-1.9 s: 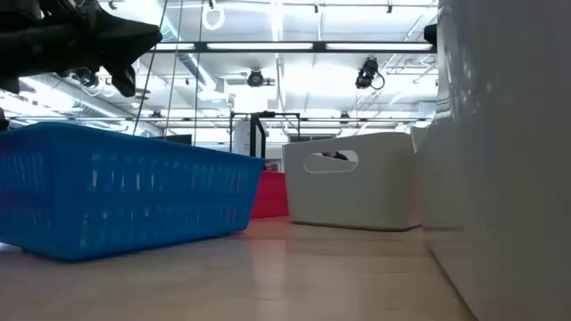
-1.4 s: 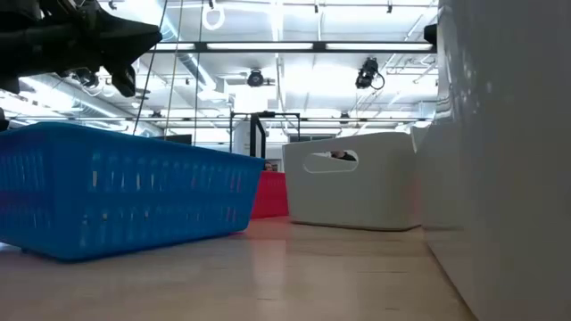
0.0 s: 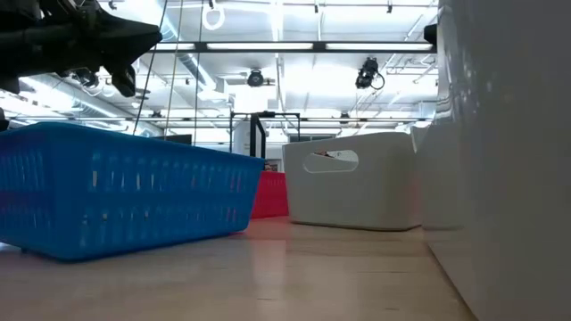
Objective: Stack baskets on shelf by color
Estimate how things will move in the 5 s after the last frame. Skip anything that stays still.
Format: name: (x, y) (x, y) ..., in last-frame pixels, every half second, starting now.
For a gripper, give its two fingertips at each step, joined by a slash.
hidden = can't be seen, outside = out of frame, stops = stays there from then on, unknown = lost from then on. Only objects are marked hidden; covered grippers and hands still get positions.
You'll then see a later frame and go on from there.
robot's left gripper: (163, 38)/(159, 31) (154, 2)/outside outside outside outside outside outside outside outside outside outside
robot's right gripper: (424, 32)/(422, 34) (424, 32)/(422, 34) (423, 32)/(422, 34) (420, 18)/(419, 21) outside outside outside (410, 90)/(433, 102) (390, 134)/(406, 144) (382, 186)/(392, 190) (392, 204)/(394, 204)

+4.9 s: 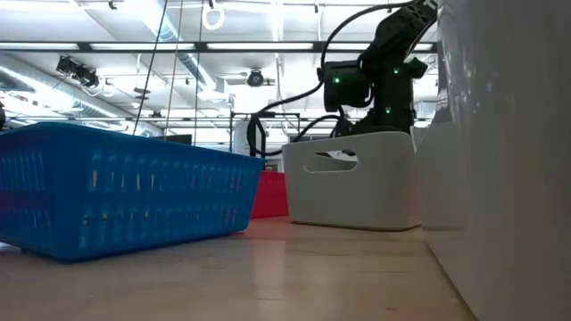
white plastic bin with handle cutouts: (355, 181) (363, 131) (368, 94) (353, 109) (333, 146) (322, 161) (316, 165) (316, 165) (316, 165) (321, 165) (336, 163)
robot's right gripper: (390, 207)/(395, 208) (404, 183)/(404, 183) (418, 126)/(418, 126) (394, 126)/(394, 126) (378, 161)/(382, 162) (349, 136)/(365, 145) (344, 119)/(358, 132) (352, 93)/(343, 91) (382, 113)/(363, 114) (385, 144)/(368, 142) (385, 160)/(378, 158)

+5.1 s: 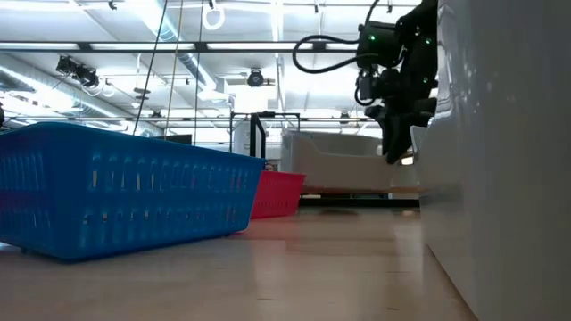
white plastic bin with handle cutouts: (340, 162) (359, 155) (399, 165) stops
robot's right gripper: (389, 163)/(385, 162) (381, 152)/(381, 152) (407, 154)/(408, 155) (385, 150)/(385, 151) (384, 150)/(387, 151) (376, 148)/(388, 153) (345, 114)/(355, 122) (401, 120)/(408, 126) (402, 133)/(407, 136) (356, 132)/(366, 137) (407, 158)/(416, 159)

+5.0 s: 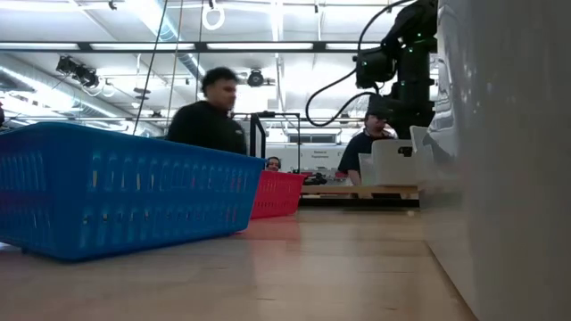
robot's left gripper: outside outside outside outside outside outside outside outside (219, 1)/outside (209, 86)/(196, 75) (221, 162)/(194, 158)
robot's right gripper: (407, 158)/(416, 159) (419, 159)/(426, 157) (424, 159)/(431, 156) (403, 159)/(412, 157) (392, 162)/(400, 161) (393, 161)/(402, 159) (394, 162)/(403, 162) (372, 141)/(380, 141) (346, 93)/(352, 100) (370, 61)/(377, 69) (394, 11)/(402, 22)

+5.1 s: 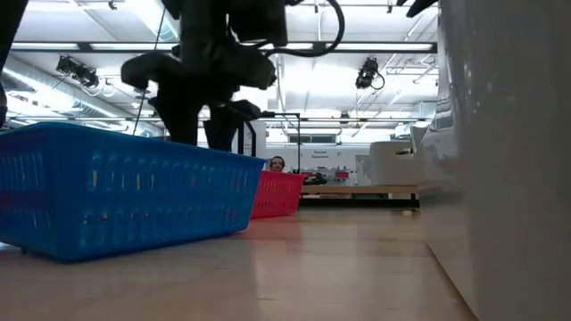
red plastic basket: (256, 194) (264, 182) (284, 154) (303, 128) (325, 149) (339, 158) (335, 169) stops
robot's left gripper: (217, 171)/(187, 166) (220, 203)/(210, 204) (313, 108)/(312, 108) (307, 131)/(307, 131) (321, 169)/(321, 169) (346, 156)/(347, 157) (331, 140)/(334, 143) (299, 75)/(302, 71) (279, 172)/(282, 174) (297, 169)/(300, 171) (304, 168)/(306, 170)
robot's right gripper: (399, 7)/(408, 19) outside/(425, 11) outside/(433, 4) outside outside outside outside outside outside stops

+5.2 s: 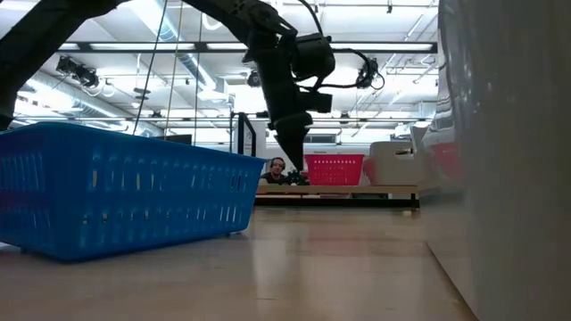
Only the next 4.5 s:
blue plastic basket: (118, 190) (118, 190) (118, 190) (122, 190) (143, 191) (165, 192) (182, 191) (271, 125) (301, 98) (278, 126)
robot's left gripper: (299, 167)/(301, 169) (266, 45)/(261, 34) outside outside outside (64, 99)/outside (120, 180)/(44, 179) (244, 102)/(242, 101) (293, 79)/(293, 78) (271, 114)/(271, 114)

